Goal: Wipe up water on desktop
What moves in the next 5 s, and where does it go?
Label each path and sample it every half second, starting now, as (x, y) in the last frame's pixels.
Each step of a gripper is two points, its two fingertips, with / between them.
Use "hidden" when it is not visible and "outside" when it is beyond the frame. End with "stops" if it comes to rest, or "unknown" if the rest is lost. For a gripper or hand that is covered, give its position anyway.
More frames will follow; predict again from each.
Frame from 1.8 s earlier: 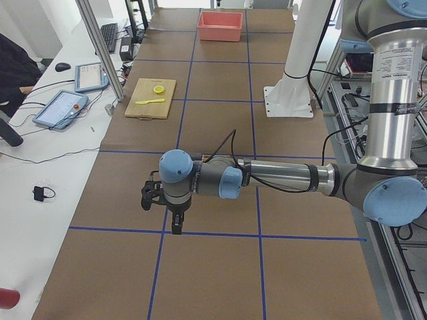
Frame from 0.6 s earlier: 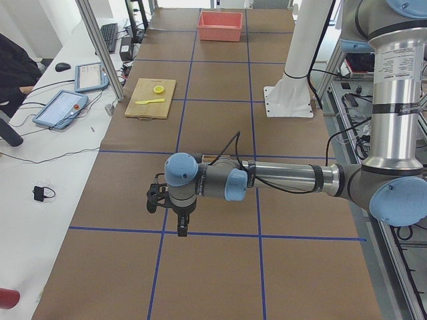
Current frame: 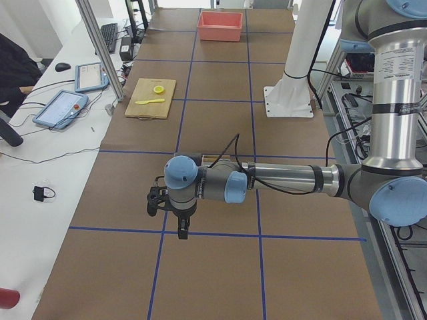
robot's left gripper: (184, 234)/(187, 209) (184, 233)/(187, 208) (184, 232)/(187, 208) (182, 230)/(185, 206) (176, 221)/(179, 198) (172, 192)/(174, 170) (178, 173)/(177, 154) (181, 167)/(180, 149) (183, 163)/(183, 150) (184, 162)/(184, 152) (185, 160)/(184, 155)

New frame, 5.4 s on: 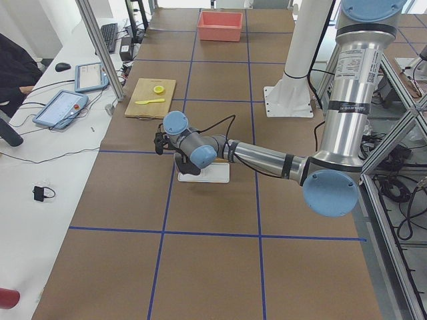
dark grey and pink cloth: (189, 164) (189, 164) (189, 164) (189, 164) (189, 164) (187, 162) (186, 160) (182, 152) (175, 135) (170, 118) (182, 104)
robot's left gripper: (187, 156)/(187, 156) (189, 159)/(189, 154) (189, 163)/(188, 151) (188, 162)/(188, 153) (188, 162)/(187, 155) (188, 161)/(188, 156) (188, 157)/(188, 157) (183, 147)/(183, 147) (176, 126)/(175, 125) (170, 105)/(170, 105) (183, 92)/(182, 92)
robot's right gripper: (213, 6)/(214, 2) (213, 6)/(214, 2) (213, 6)/(215, 2) (213, 6)/(215, 2) (213, 6)/(215, 2) (213, 6)/(215, 2) (212, 6)/(214, 2) (212, 6)/(214, 2) (211, 7)/(210, 3) (206, 13)/(201, 10) (209, 26)/(200, 23)

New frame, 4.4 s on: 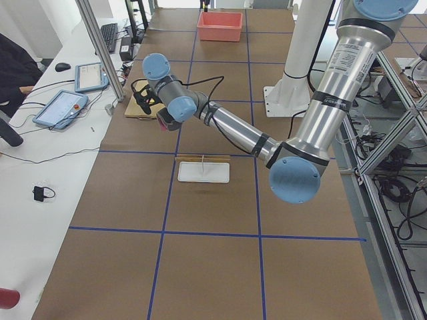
dark grey and pink cloth: (168, 120) (181, 106) (193, 92) (205, 80) (214, 73) (214, 71) (214, 70) (214, 71) (213, 71) (208, 54) (206, 47)
robot's left gripper: (170, 107)/(169, 107) (181, 94)/(180, 94) (193, 79)/(192, 78) (207, 68)/(207, 67) (214, 61)/(214, 61) (217, 58)/(216, 58) (215, 59)/(215, 59) (214, 60)/(213, 60) (213, 64)/(209, 61) (199, 73)/(189, 60) (181, 86)/(175, 70)
robot's right gripper: (206, 12)/(202, 9) (208, 23)/(200, 21) (217, 45)/(207, 42) (226, 56)/(214, 53) (226, 57)/(215, 54) (226, 58)/(215, 55) (223, 58)/(218, 57) (220, 57)/(220, 57) (219, 56)/(219, 56) (209, 46)/(209, 45) (207, 41)/(207, 41)

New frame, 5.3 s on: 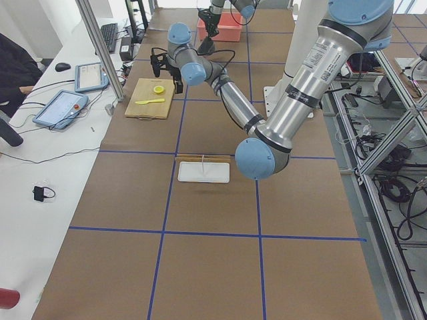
dark grey and pink cloth: (206, 46) (209, 51) (213, 57) (219, 64) (224, 70) (221, 69) (211, 62) (208, 58) (218, 62) (222, 67) (220, 67)
robot's left gripper: (177, 95)/(173, 78) (170, 114)/(172, 99) (166, 124)/(171, 111) (167, 128)/(172, 115) (167, 129)/(172, 116) (167, 127)/(172, 114) (166, 125)/(171, 112) (166, 126)/(171, 114) (166, 130)/(171, 118) stops
robot's right gripper: (209, 40)/(209, 40) (210, 46)/(210, 46) (219, 59)/(218, 59) (230, 71)/(229, 70) (234, 75)/(234, 75) (214, 66)/(214, 66) (200, 54)/(200, 54) (202, 54)/(202, 54) (221, 59)/(221, 59) (234, 64)/(234, 64) (219, 70)/(219, 70)

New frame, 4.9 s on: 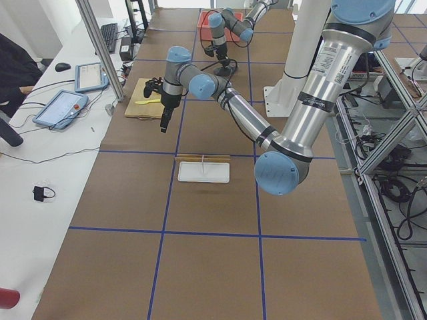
dark grey and pink cloth: (224, 71) (210, 58) (195, 45) (180, 32) (193, 21) (208, 9) (218, 8) (222, 19) (225, 27) stops
robot's left gripper: (164, 132)/(169, 119) (163, 131)/(168, 118) (162, 129)/(167, 117) (162, 128)/(167, 116) (162, 129)/(167, 117) (162, 130)/(167, 117) (163, 131)/(167, 118) (163, 130)/(168, 118) (158, 143)/(166, 130) (160, 205)/(172, 187) (176, 244)/(186, 221)
robot's right gripper: (225, 70)/(225, 70) (207, 66)/(207, 65) (191, 53)/(191, 53) (181, 21)/(181, 21) (196, 4)/(196, 4) outside outside (223, 0)/outside (218, 1)/outside (215, 1)/outside (214, 1)/outside

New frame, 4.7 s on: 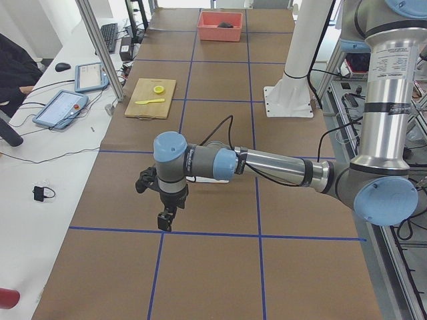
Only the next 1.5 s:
robot's left gripper: (168, 228)/(180, 207) (179, 245)/(186, 220) (180, 242)/(185, 217) (179, 241)/(184, 216)

